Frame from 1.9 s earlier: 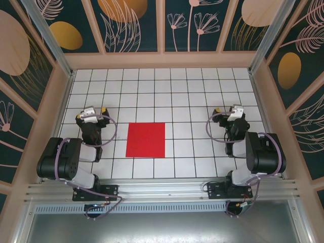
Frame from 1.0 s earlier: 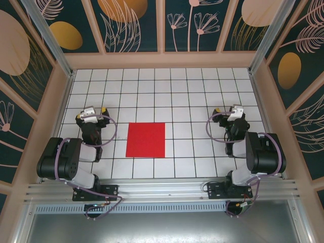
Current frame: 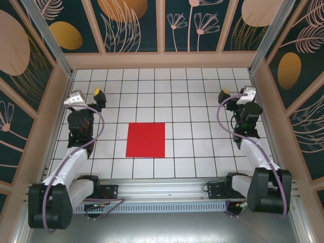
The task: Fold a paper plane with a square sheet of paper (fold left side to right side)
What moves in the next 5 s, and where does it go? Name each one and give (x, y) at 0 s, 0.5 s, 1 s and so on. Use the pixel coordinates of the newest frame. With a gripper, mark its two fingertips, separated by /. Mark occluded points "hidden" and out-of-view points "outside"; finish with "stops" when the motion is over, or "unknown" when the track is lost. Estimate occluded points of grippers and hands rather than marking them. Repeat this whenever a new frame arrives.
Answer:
red square paper sheet: (146, 140) (148, 137) (150, 135) (155, 130) (157, 127) (157, 127) (157, 127) (156, 126) (156, 125) (167, 108) (162, 112)
robot's left gripper: (79, 94)/(97, 90) (136, 121)/(147, 121) (153, 136)/(160, 136) (162, 126)/(168, 126) (161, 116)/(168, 116) (147, 127)/(153, 126) (146, 130)/(152, 129) (147, 130)/(152, 129) (140, 121)/(147, 119) (138, 105)/(144, 106) (147, 100)/(148, 103)
robot's right gripper: (224, 90)/(242, 93) (195, 101)/(210, 102) (194, 101)/(210, 102) (195, 101)/(211, 102) (188, 102)/(204, 104) (168, 110)/(184, 111) (163, 117)/(179, 117) (156, 123)/(168, 122) (160, 123)/(164, 123) (165, 109)/(168, 107) (164, 110)/(164, 107)

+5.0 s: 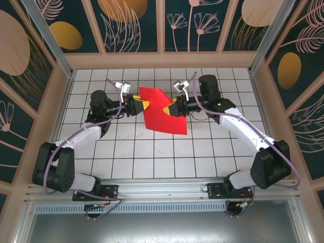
red square paper sheet: (162, 112) (164, 120) (164, 126) (164, 125) (164, 124) (166, 124) (167, 124) (169, 124) stops
robot's left gripper: (147, 100)/(148, 103) (149, 108)/(150, 108) (149, 121)/(150, 121) (150, 119)/(150, 119) (151, 116)/(154, 114) (161, 115)/(164, 112) (162, 115)/(164, 112) (162, 114)/(164, 112) (160, 112)/(163, 110) (156, 119)/(163, 117) (159, 121)/(164, 120)
robot's right gripper: (164, 110)/(164, 107) (175, 100)/(188, 96) (182, 111)/(186, 112) (175, 123)/(178, 123) (175, 123)/(178, 124) (173, 123)/(177, 123) (173, 115)/(180, 117) (165, 118)/(170, 121) (167, 120)/(167, 120) (175, 123)/(175, 123) (174, 123)/(177, 124)

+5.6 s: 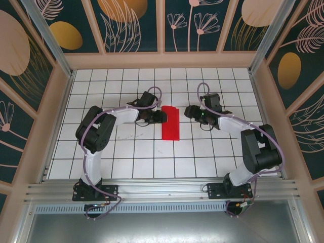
robot's left gripper: (159, 121)/(166, 120) (160, 121)/(167, 121) (160, 121)/(167, 121) (160, 121)/(167, 121) (160, 121)/(168, 121) (160, 121)/(168, 121) (160, 121)/(168, 121) (160, 121)/(168, 121) (160, 121)/(168, 121) (160, 119)/(169, 119) (169, 119)/(172, 119)
robot's right gripper: (186, 112)/(195, 116) (187, 115)/(198, 120) (187, 113)/(198, 118) (187, 113)/(198, 119) (186, 114)/(198, 119) (186, 113)/(198, 119) (185, 115)/(195, 120) (177, 121)/(179, 122) (176, 124)/(178, 125) stops

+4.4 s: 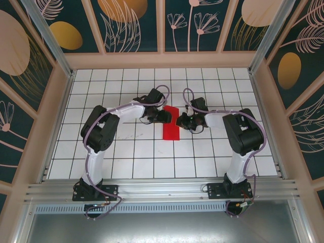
robot's left gripper: (160, 120)/(169, 120) (169, 119)/(172, 119) (167, 122)/(170, 122) (162, 123)/(165, 123) (165, 120)/(167, 119) (167, 127)/(169, 127) (165, 131)/(167, 131) (162, 123)/(164, 122) (167, 121)/(169, 120) (166, 119)/(168, 119) (161, 114)/(164, 113)

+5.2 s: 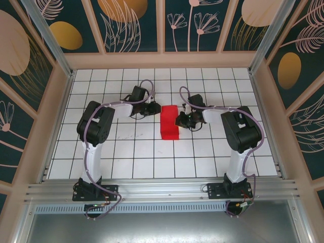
robot's left gripper: (159, 111)/(161, 110) (166, 111)/(168, 111) (165, 112)/(167, 111) (164, 108)/(166, 108) (163, 104)/(165, 103) (156, 105)/(158, 105) (166, 118)/(168, 117) (166, 119)/(168, 118) (166, 118)/(168, 118) (167, 117)/(169, 116) (169, 123)/(172, 123)
robot's right gripper: (176, 125)/(177, 125) (176, 125)/(177, 125) (176, 125)/(177, 125) (176, 125)/(177, 125) (176, 125)/(177, 125) (176, 124)/(177, 125) (176, 124)/(177, 125) (176, 119)/(178, 120) (172, 112)/(173, 113) stops

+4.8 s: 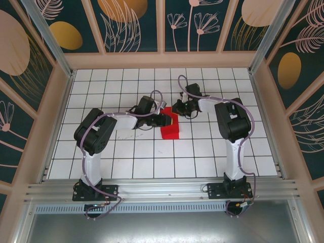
robot's left gripper: (169, 122)/(172, 122) (168, 126)/(170, 126) (168, 128)/(170, 128) (166, 135)/(168, 135) (165, 143)/(167, 143) (162, 111)/(164, 111) (165, 112)/(166, 112) (165, 113)/(167, 112) (165, 113)/(167, 112) (165, 113)/(167, 112) (161, 102)/(166, 102)
robot's right gripper: (172, 112)/(173, 112) (172, 112)/(174, 113) (173, 112)/(174, 113) (173, 112)/(174, 113) (173, 112)/(174, 113) (172, 112)/(173, 113) (174, 108)/(179, 109) (177, 123)/(182, 126) (175, 124)/(180, 127) (175, 123)/(178, 125) (174, 123)/(177, 125)

